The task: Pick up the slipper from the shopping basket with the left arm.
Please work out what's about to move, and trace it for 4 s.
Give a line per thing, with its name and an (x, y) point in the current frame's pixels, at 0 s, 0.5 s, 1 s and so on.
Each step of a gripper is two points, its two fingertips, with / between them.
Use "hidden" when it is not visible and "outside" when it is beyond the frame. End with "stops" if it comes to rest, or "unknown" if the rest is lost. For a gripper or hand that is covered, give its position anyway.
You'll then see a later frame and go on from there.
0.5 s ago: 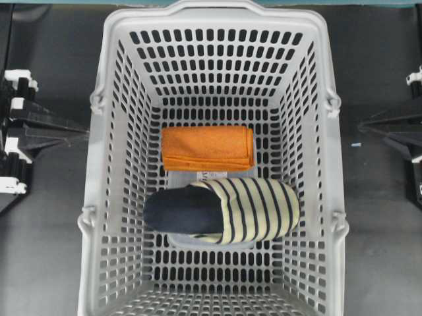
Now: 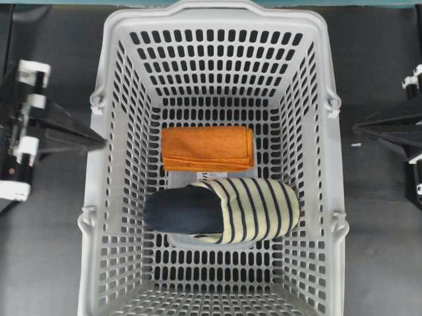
navy and cream striped slipper: (222, 211) (222, 211) (222, 211) (222, 211) (222, 211) (210, 211) (209, 206) (216, 198) (222, 190)
left gripper: (106, 142)/(106, 145) (155, 142)/(153, 191) (204, 142)/(200, 237) (225, 155)/(223, 248) (220, 164)/(218, 245) (215, 178)/(214, 233) (217, 178)/(216, 223) (222, 169)/(220, 215) (228, 160)/(224, 206)
right gripper: (353, 126)/(353, 130) (355, 130)/(355, 134) (357, 134)/(357, 137) (365, 140)/(365, 144) (380, 153)/(380, 157) stops

